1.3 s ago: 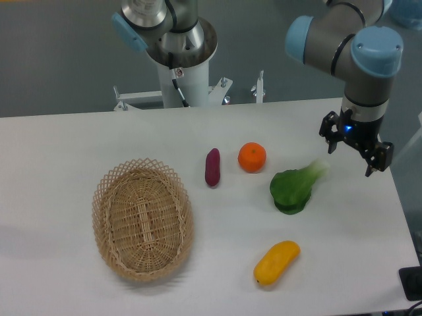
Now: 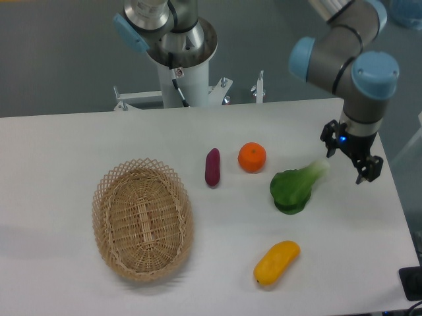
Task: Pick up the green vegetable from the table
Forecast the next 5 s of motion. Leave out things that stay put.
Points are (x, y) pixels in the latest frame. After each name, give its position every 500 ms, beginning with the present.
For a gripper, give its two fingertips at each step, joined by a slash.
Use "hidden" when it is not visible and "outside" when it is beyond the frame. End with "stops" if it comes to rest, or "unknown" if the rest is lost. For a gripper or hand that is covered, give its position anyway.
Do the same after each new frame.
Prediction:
green bok choy: (296, 188) (296, 188) (296, 188) (296, 188) (296, 188) (298, 189) (304, 189) (312, 187) (304, 205) (279, 226) (262, 237)
gripper: (359, 180)/(331, 156) (349, 190)/(325, 165) (336, 181)/(313, 157) (329, 182)/(307, 160) (328, 182)/(307, 161) (323, 177)/(316, 171) (332, 177)/(327, 171) (342, 169)/(336, 163) (326, 185)/(317, 181) (300, 204)/(290, 200) (280, 214)/(271, 210)

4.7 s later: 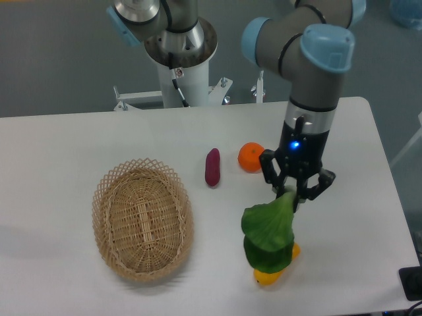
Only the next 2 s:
green bok choy: (269, 232) (258, 240) (261, 243) (267, 244) (272, 242)
gripper: (291, 209)/(282, 206) (280, 214)/(270, 210) (282, 217)/(272, 214) (289, 220)/(279, 216) (296, 217)/(286, 213)

